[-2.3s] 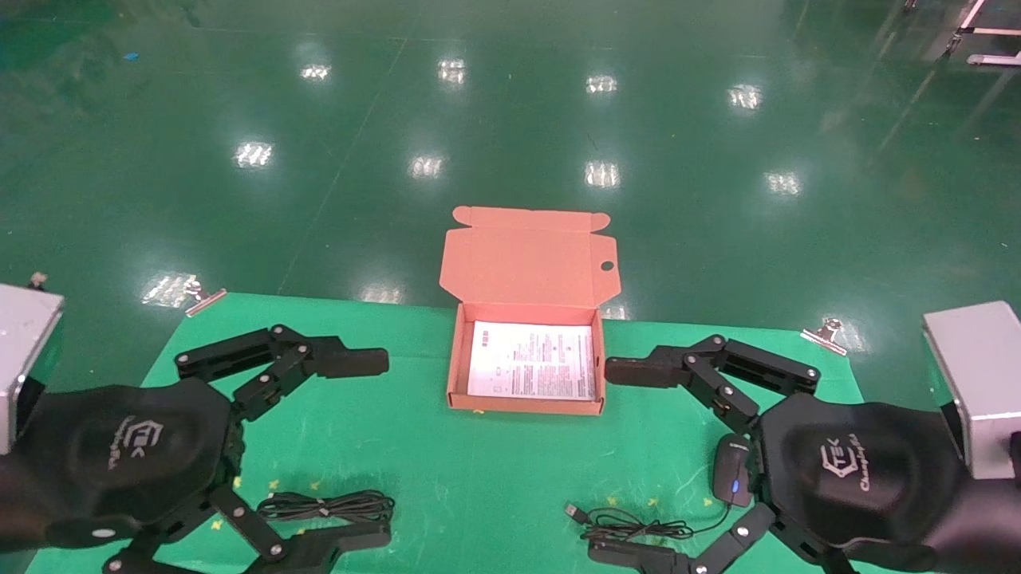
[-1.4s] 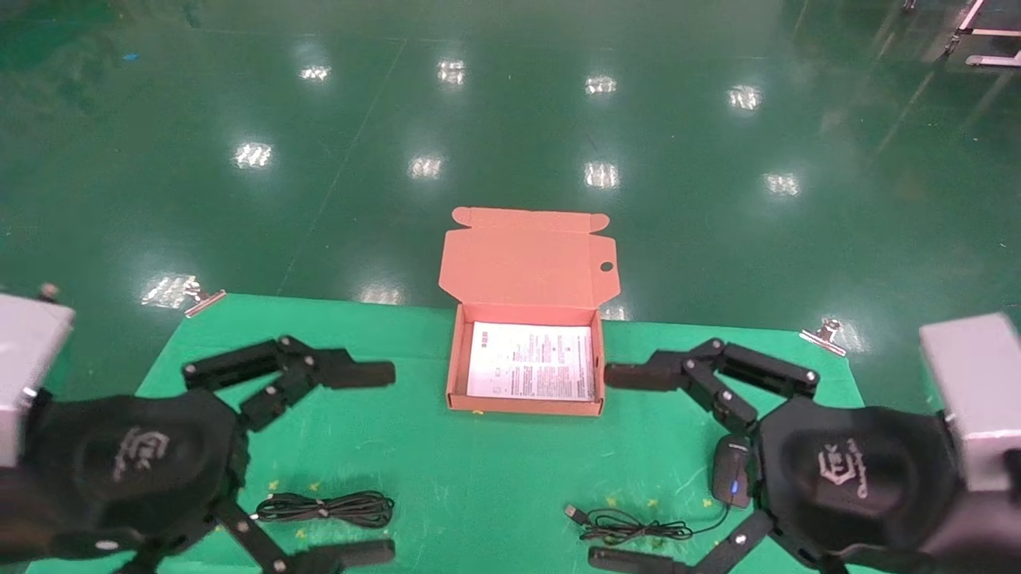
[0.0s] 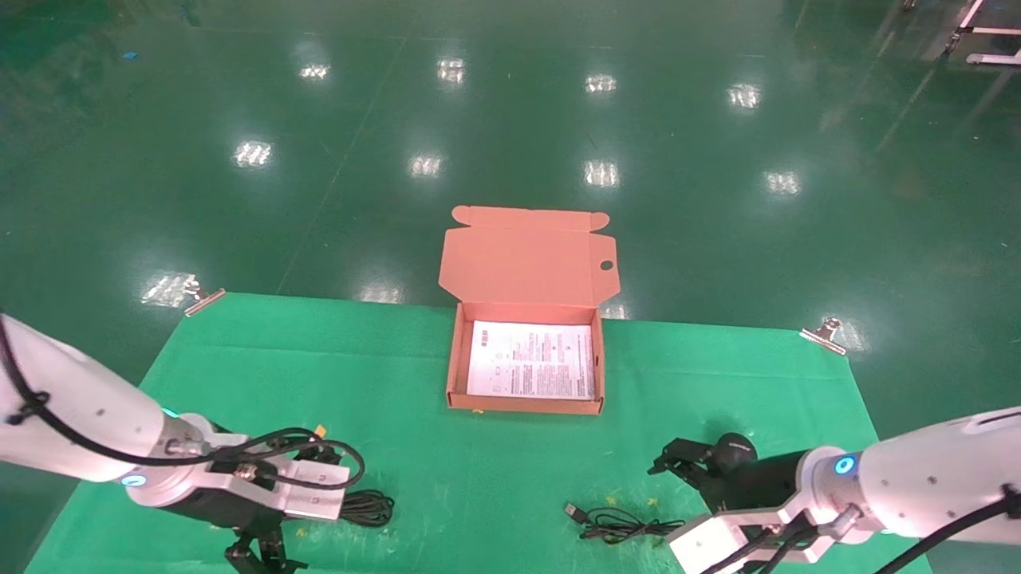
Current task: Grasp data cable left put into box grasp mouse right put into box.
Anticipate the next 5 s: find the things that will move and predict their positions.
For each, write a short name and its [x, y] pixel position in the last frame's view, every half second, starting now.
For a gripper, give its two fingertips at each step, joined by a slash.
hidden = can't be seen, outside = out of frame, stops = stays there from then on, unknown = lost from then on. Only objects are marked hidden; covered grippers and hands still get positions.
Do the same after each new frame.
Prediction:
black coiled data cable: [325, 507] [325, 507] [325, 507] [325, 507] [325, 507] [327, 499] [322, 443] [350, 313] [387, 202] [387, 192] [362, 224]
black wired mouse: [732, 469] [732, 469] [732, 469] [732, 469] [732, 469] [732, 469] [733, 451] [646, 350] [572, 254] [566, 248] [558, 277]
robot's left gripper: [300, 570]/[324, 496] [314, 557]/[325, 488] [318, 548]/[323, 485] [312, 540]/[317, 482] [317, 530]/[320, 493] [319, 523]/[321, 501] [318, 503]/[319, 493] [337, 339]/[337, 331] [377, 209]/[377, 201] [383, 190]/[383, 181] [360, 228]/[360, 221]
robot's right gripper: [699, 556]/[659, 491] outside/[661, 509] [678, 568]/[656, 502] [676, 562]/[654, 501] [669, 552]/[655, 511] [665, 543]/[656, 520] [666, 518]/[663, 509] [652, 322]/[652, 318] [560, 157]/[561, 152] [540, 132]/[540, 127] [533, 176]/[534, 172]

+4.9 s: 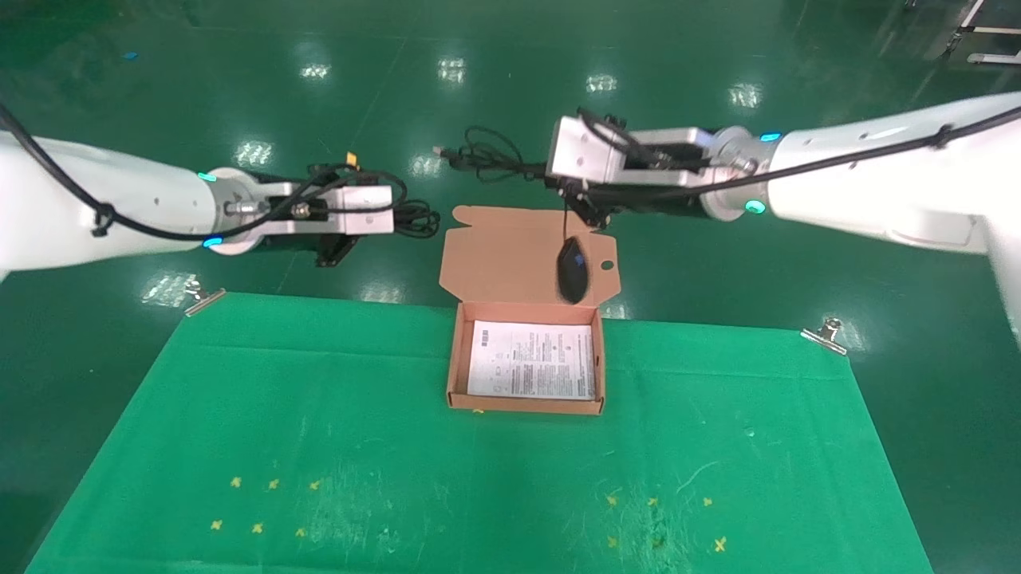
black coiled data cable: [372, 217] [328, 248] [308, 258] [309, 258] [337, 268] [420, 291] [495, 312] [528, 335] [538, 351] [534, 359] [534, 359]
black wired mouse: [571, 269] [518, 311] [506, 360] [496, 378] stops
robot's left gripper: [367, 217]/[367, 209] [321, 264]/[321, 257] [294, 274]/[293, 266] [293, 275]/[293, 267] [300, 278]/[300, 270] [390, 295]/[390, 288] [489, 323]/[490, 316] [520, 339]/[521, 333] [518, 338]/[520, 328] [488, 270]/[489, 241] [480, 312]/[469, 261]
robot's right gripper: [537, 162]/[538, 157] [509, 236]/[509, 231] [487, 300]/[487, 296] [512, 340]/[513, 337] [526, 354]/[528, 350] [586, 341]/[592, 324] [688, 321]/[708, 278] [720, 324]/[749, 268] [721, 322]/[750, 266] [727, 264]/[759, 203] [689, 296]/[720, 236]

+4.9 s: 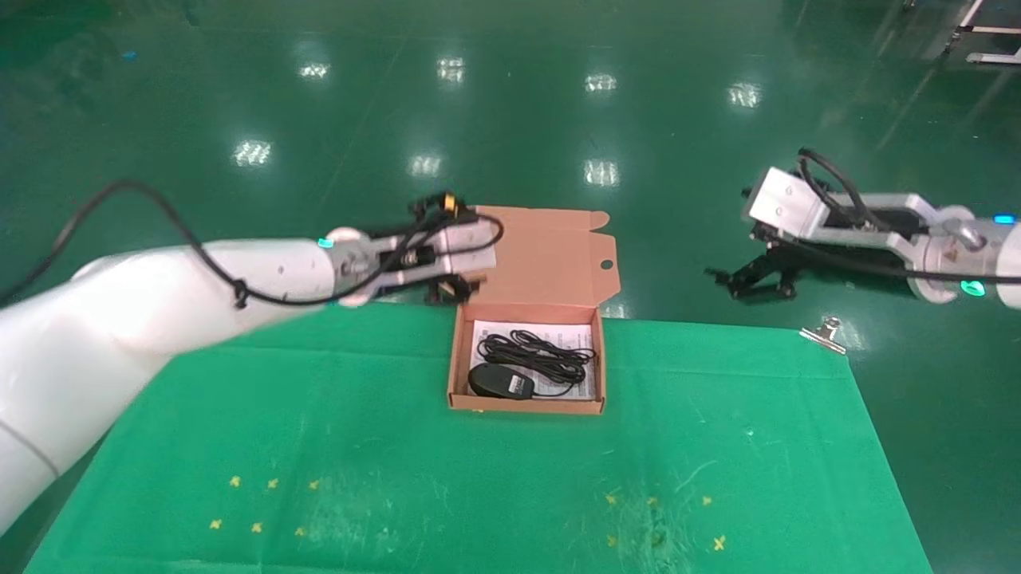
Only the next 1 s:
robot's left gripper: [479, 295]/[471, 247] [484, 359]/[462, 300] [471, 392]/[446, 321]
robot's right gripper: [701, 283]/[732, 222] [644, 345]/[673, 283] [606, 403]/[631, 328]

